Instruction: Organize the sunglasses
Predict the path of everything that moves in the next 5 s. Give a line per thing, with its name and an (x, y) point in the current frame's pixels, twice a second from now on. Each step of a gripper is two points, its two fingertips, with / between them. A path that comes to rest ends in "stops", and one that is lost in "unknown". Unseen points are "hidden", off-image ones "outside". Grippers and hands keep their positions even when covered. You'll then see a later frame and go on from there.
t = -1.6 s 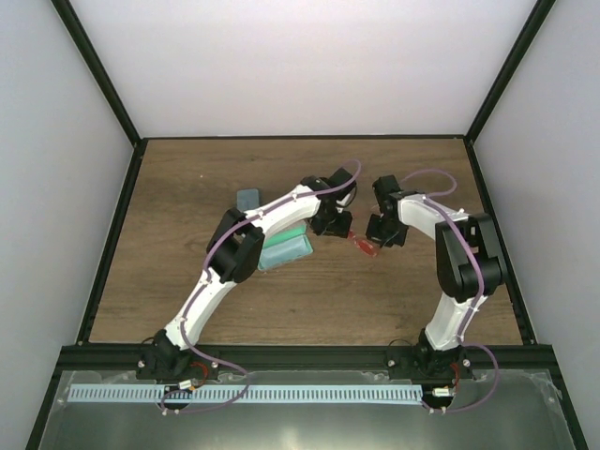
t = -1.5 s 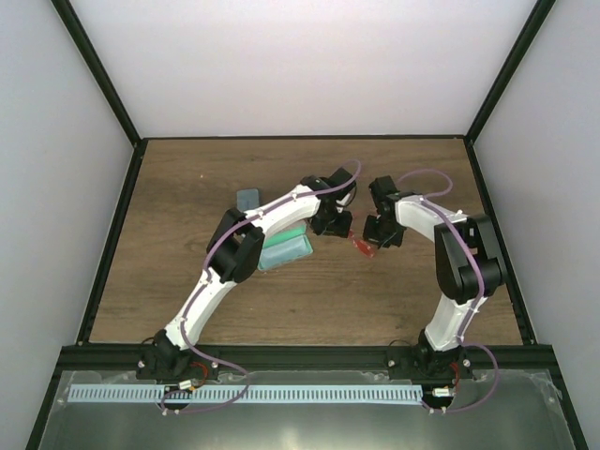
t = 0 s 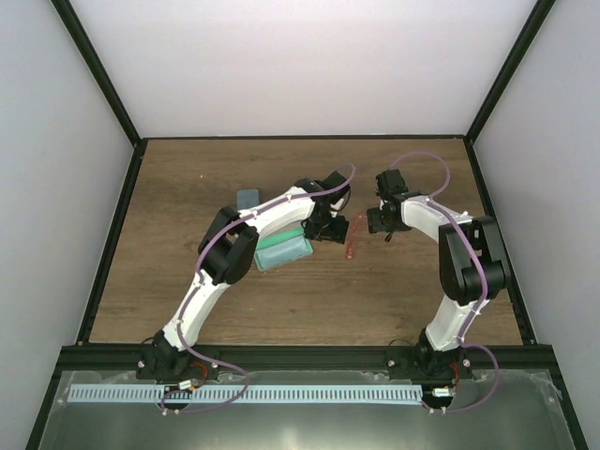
red sunglasses: (354, 236) (357, 233) (359, 230) (363, 227) (370, 225) (372, 231) (367, 243) (359, 244) (357, 245) (358, 245) (366, 242)
left gripper: (343, 242)/(348, 230) (348, 245)/(353, 234) (353, 249)/(359, 238) (356, 247)/(362, 235) (356, 235)/(361, 223) (361, 242)/(365, 231) (355, 241)/(360, 228) (352, 241)/(357, 227) (348, 240)/(353, 226) (343, 240)/(348, 225) (339, 239)/(345, 224)
right gripper: (367, 218)/(370, 232) (366, 220)/(369, 232) (365, 221)/(367, 232) (365, 221)/(368, 232) (369, 222)/(371, 232) (369, 226)/(373, 235) (365, 235)/(369, 240) (360, 236)/(363, 240) (358, 237)/(361, 242) (357, 240)/(362, 244) (362, 238)/(368, 242)

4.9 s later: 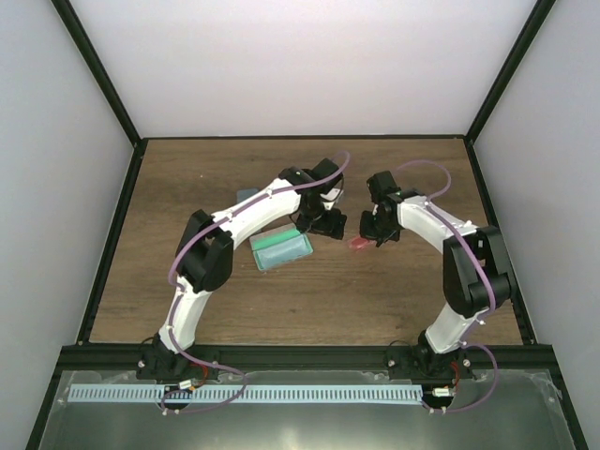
red sunglasses: (367, 241) (364, 249) (362, 256) (361, 260) (361, 260) (359, 259) (364, 248) (379, 245) (396, 251) stops
left gripper: (339, 239)/(345, 224) (337, 241)/(343, 226) (335, 242)/(340, 227) (335, 244)/(339, 228) (335, 245)/(340, 229) (335, 245)/(339, 229) (333, 244)/(337, 228) (332, 244)/(336, 228) (329, 244)/(334, 228) stops
right gripper: (363, 237)/(367, 242) (360, 242)/(370, 246) (357, 247)/(373, 250) (358, 250)/(371, 257) (357, 257)/(365, 266) (355, 255)/(362, 263) (359, 245)/(365, 250) (372, 243)/(379, 244) (387, 253)/(395, 248) (374, 253)/(387, 248) (383, 244)/(396, 250)

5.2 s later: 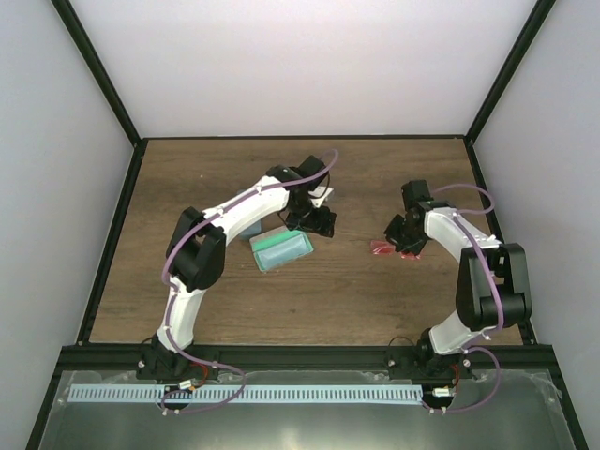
red sunglasses: (396, 250) (394, 251) (393, 253) (392, 254) (389, 255) (387, 257) (387, 256) (386, 256) (384, 245) (383, 243) (355, 238)
grey glasses case with green lining: (282, 247) (282, 247) (282, 247) (282, 247) (282, 247) (282, 247) (282, 247) (282, 247) (282, 247) (285, 252) (293, 254)
left gripper: (330, 237)/(335, 221) (330, 238)/(335, 222) (331, 240)/(335, 224) (330, 242)/(335, 226) (327, 245)/(333, 229) (325, 249)/(331, 233) (324, 245)/(330, 229) (326, 237)/(332, 221) (296, 211)/(301, 193) (269, 241)/(275, 226) (276, 249)/(281, 234)
right gripper: (387, 239)/(400, 251) (393, 241)/(404, 254) (399, 243)/(407, 257) (396, 243)/(406, 258) (387, 243)/(399, 260) (378, 244)/(394, 261) (380, 247)/(391, 259) (382, 251)/(388, 257) (379, 242)/(385, 247) (379, 239)/(385, 245) (351, 235)/(358, 239)

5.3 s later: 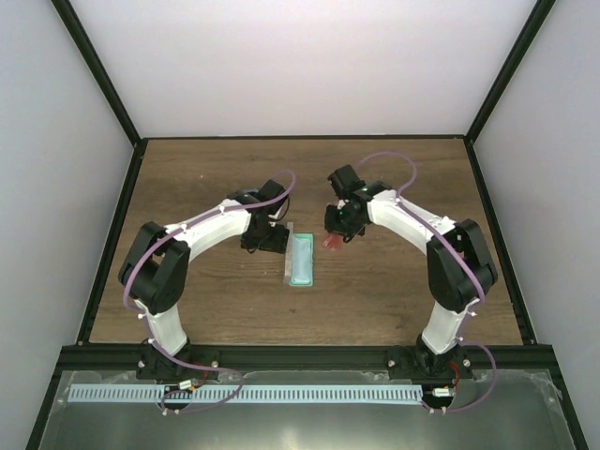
red sunglasses: (335, 235) (305, 254) (305, 255) (305, 263) (305, 265) (309, 264) hidden hidden hidden hidden hidden
left gripper: (283, 252)/(287, 237) (282, 252)/(286, 237) (280, 255)/(284, 240) (281, 256)/(285, 240) (282, 254)/(286, 239) (290, 260)/(295, 245) (302, 263)/(308, 247) (315, 263)/(322, 247) (325, 261)/(331, 245) (330, 248)/(335, 230) (319, 217)/(321, 194)
right gripper: (330, 232)/(337, 234) (300, 250)/(308, 251) (300, 251)/(308, 252) (300, 263)/(308, 264) (299, 262)/(312, 265) (315, 256)/(321, 267) (322, 254)/(325, 268) (327, 254)/(330, 268) (348, 248)/(349, 262) (360, 236)/(361, 251) (360, 214)/(361, 232)

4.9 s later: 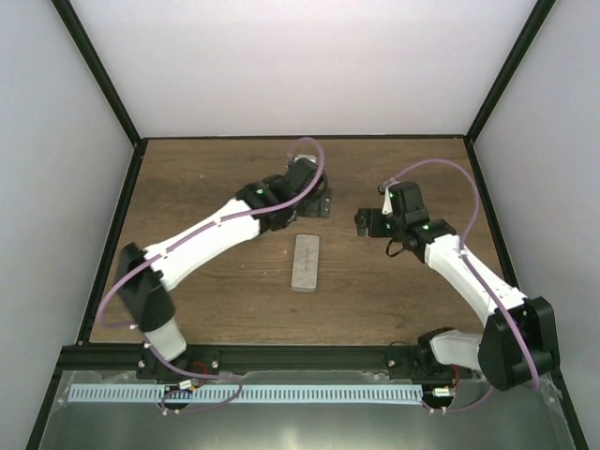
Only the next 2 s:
left gripper: (327, 217)/(330, 193) (259, 219)/(258, 203) (212, 222)/(209, 208) (205, 225)/(201, 209) (207, 228)/(202, 213)
right gripper: (357, 215)/(358, 233) (383, 209)/(381, 230) (400, 207)/(395, 230) (398, 210)/(392, 235) (391, 209)/(387, 235)

